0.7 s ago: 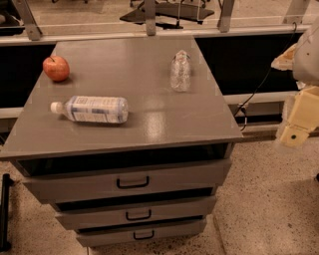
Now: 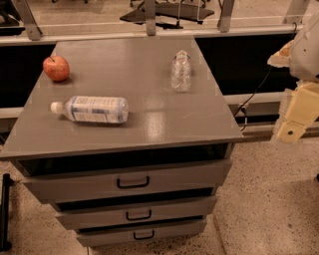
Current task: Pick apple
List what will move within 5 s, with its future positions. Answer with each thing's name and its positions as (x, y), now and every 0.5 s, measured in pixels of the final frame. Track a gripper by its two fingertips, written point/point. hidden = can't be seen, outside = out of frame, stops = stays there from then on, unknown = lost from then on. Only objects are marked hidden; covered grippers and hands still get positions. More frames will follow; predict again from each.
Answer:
robot gripper: (281, 145)/(269, 62) (225, 116)/(214, 41) (168, 87)/(159, 19) (143, 78)/(143, 19) (117, 69)/(128, 19) (94, 65)/(109, 24) (71, 61)/(89, 29) (50, 61)/(72, 36) (31, 68)/(56, 44) (33, 78)/(55, 52) (35, 79)/(53, 54)

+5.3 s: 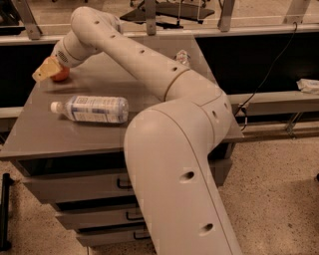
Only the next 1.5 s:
red apple: (56, 68) (58, 67) (62, 56) (64, 45)
robot gripper: (36, 78)/(53, 54) (45, 72)/(54, 57) (49, 60)/(58, 46) (52, 49)/(60, 36)

